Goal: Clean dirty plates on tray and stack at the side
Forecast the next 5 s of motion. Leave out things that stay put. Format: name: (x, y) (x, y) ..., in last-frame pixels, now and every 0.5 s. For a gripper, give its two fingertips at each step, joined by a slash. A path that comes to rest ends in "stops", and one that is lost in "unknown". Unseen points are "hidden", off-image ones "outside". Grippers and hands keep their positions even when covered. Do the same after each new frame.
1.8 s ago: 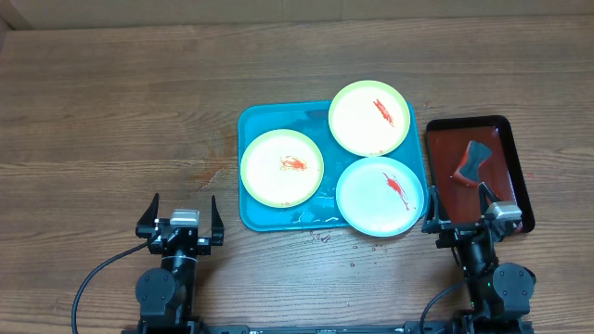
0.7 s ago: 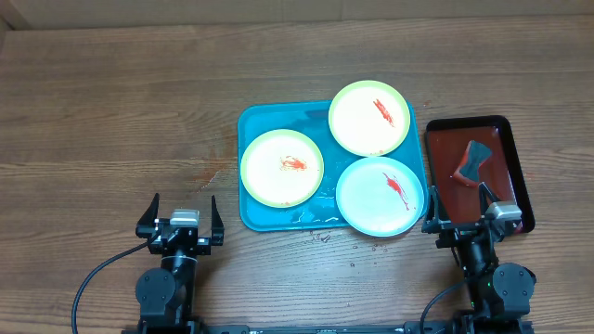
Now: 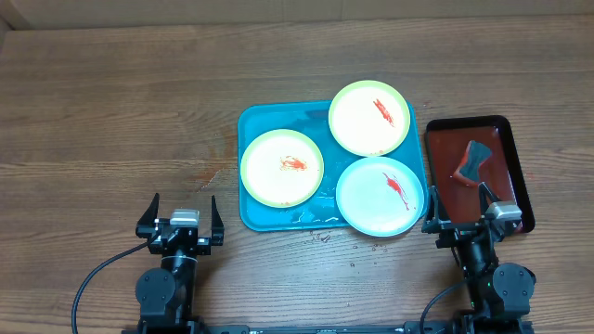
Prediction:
robot's left gripper: (160, 195)/(211, 197) (168, 193)/(219, 199) (187, 164)/(236, 181) (199, 122)/(243, 130) (212, 128)/(251, 123) (217, 141)/(253, 131) (240, 174)/(256, 168) (239, 185)/(250, 180) (242, 189)/(252, 185) (244, 182)/(251, 178) (241, 160)/(254, 156)
robot's right gripper: (432, 187)/(479, 185) (427, 189)/(470, 185) (429, 189)/(473, 183) (429, 146)/(474, 155) (431, 120)/(478, 130) (501, 128)/(526, 147) (489, 140)/(511, 157) stops

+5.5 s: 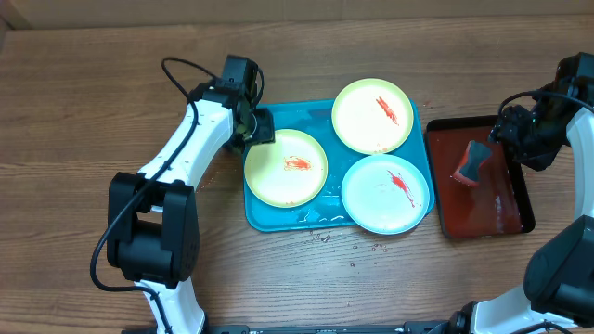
robot's left gripper: (248, 136)/(270, 132) (247, 109)/(269, 109) (248, 115)/(274, 118) (249, 121)/(275, 124) (248, 121)/(275, 124) (249, 126)/(276, 125) (242, 116)/(271, 116) (237, 115)/(268, 116) (219, 78)/(257, 75) (188, 72)/(224, 59) (188, 73)/(225, 60)
robot's right gripper: (488, 140)/(514, 158) (487, 140)/(515, 157) (487, 139)/(515, 157) (486, 139)/(516, 158) (486, 139)/(516, 158) (486, 139)/(516, 158) (486, 139)/(516, 158) (481, 137)/(510, 156) (417, 127)/(439, 130) (406, 134)/(423, 134) (407, 141)/(424, 140)

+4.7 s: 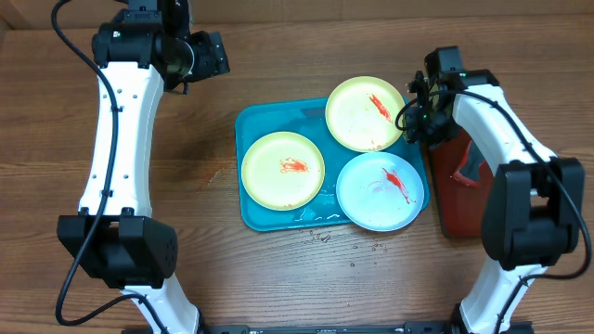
light blue plate: (381, 191) (381, 191) (381, 191) (381, 191) (375, 194) (368, 197) (370, 193) stops
robot's left gripper: (189, 73)/(225, 60) (188, 73)/(225, 60) (188, 74)/(226, 60) (188, 75)/(226, 61) (188, 75)/(226, 61) (187, 75)/(227, 61) (187, 77)/(228, 63) (187, 77)/(228, 64) (185, 96)/(225, 86) (234, 158)/(255, 152) (234, 187)/(248, 181)
robot's right gripper: (407, 138)/(423, 138) (408, 140)/(424, 139) (410, 137)/(424, 136) (411, 143)/(421, 143) (414, 150)/(416, 151) (412, 156)/(414, 156) (411, 148)/(412, 148) (404, 135)/(426, 136) (434, 93)/(459, 100) (489, 119)/(511, 132) (480, 132)/(501, 144)

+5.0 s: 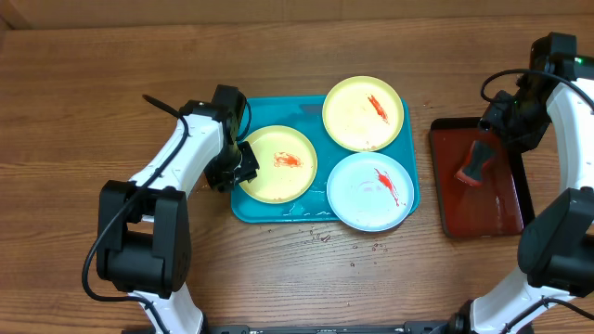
yellow plate: (276, 164) (280, 163) (288, 152) stops
red and dark green sponge: (475, 163) (475, 163) (475, 163) (475, 163) (475, 163) (475, 163) (480, 163) (477, 151) (466, 170) (466, 163) (455, 130)
robot's left gripper: (234, 187)/(248, 181) (246, 180)/(246, 179) (251, 162)/(251, 162) (250, 162)/(251, 162) (250, 161)/(251, 161) (250, 161)/(250, 161) (250, 161)/(250, 161) (250, 161)/(250, 161) (250, 161)/(250, 161) (250, 161)/(250, 161) (256, 159)/(256, 159)
robot's right gripper: (480, 132)/(501, 144) (480, 132)/(501, 144) (474, 146)/(494, 157) (472, 155)/(485, 161) (469, 162)/(480, 167) (473, 168)/(474, 168) (478, 164)/(478, 164) (475, 154)/(475, 154) (464, 170)/(464, 170) (460, 176)/(460, 176) (462, 125)/(462, 125)

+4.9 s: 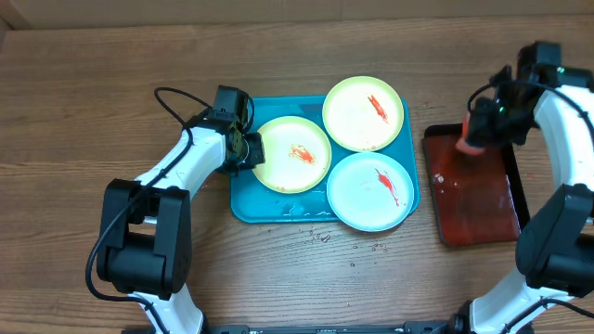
yellow plate: (291, 155) (292, 158) (281, 155) (282, 156) (284, 162) (287, 168) (287, 161) (286, 163) (287, 160) (287, 156) (289, 155)
red and dark green sponge: (473, 134) (383, 113) (321, 136) (307, 150) (298, 162) (293, 174) (311, 156) (271, 161) (275, 153) (280, 146) (287, 146)
robot's left gripper: (253, 160)/(253, 160) (252, 161)/(252, 161) (241, 162)/(241, 162) (243, 166)/(243, 166) (247, 169)/(247, 169) stops
robot's right gripper: (470, 132)/(470, 132) (377, 117)/(377, 117) (309, 140)/(309, 140) (307, 153)/(307, 153) (296, 158)/(297, 158) (294, 177)/(294, 177) (307, 157)/(307, 157) (268, 166)/(268, 166) (299, 180)/(299, 180) (301, 142)/(301, 142) (263, 164)/(264, 164)

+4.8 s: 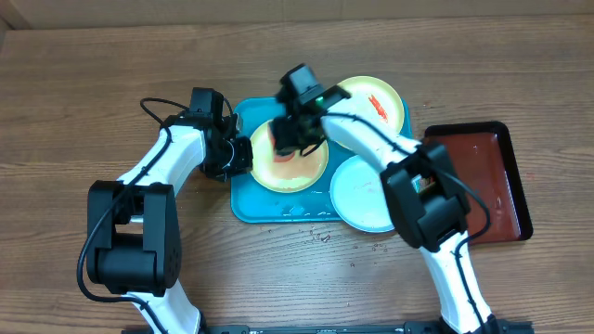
yellow plate: (288, 154) (290, 157) (292, 159) (293, 159) (291, 166) (289, 165) (288, 161) (287, 154) stops
red and dark green sponge: (282, 141) (295, 153) (307, 161) (319, 148) (314, 165) (297, 180) (309, 169) (313, 142) (300, 149) (303, 152) (309, 151)
robot's left gripper: (251, 168)/(251, 168) (251, 169)/(251, 169) (252, 168)/(252, 168) (252, 167)/(252, 167) (251, 166)/(251, 166) (248, 164)/(248, 164) (248, 164)/(248, 163) (248, 164)/(248, 164) (247, 164)/(247, 164) (241, 161)/(250, 158) (247, 154)/(257, 152)
robot's right gripper: (278, 147)/(278, 147) (278, 170)/(278, 170) (309, 160)/(309, 160) (330, 148)/(330, 148) (324, 170)/(325, 170) (298, 187)/(298, 187) (311, 177)/(311, 177) (320, 146)/(320, 146) (293, 153)/(293, 153) (312, 152)/(312, 152) (312, 152)/(312, 152)

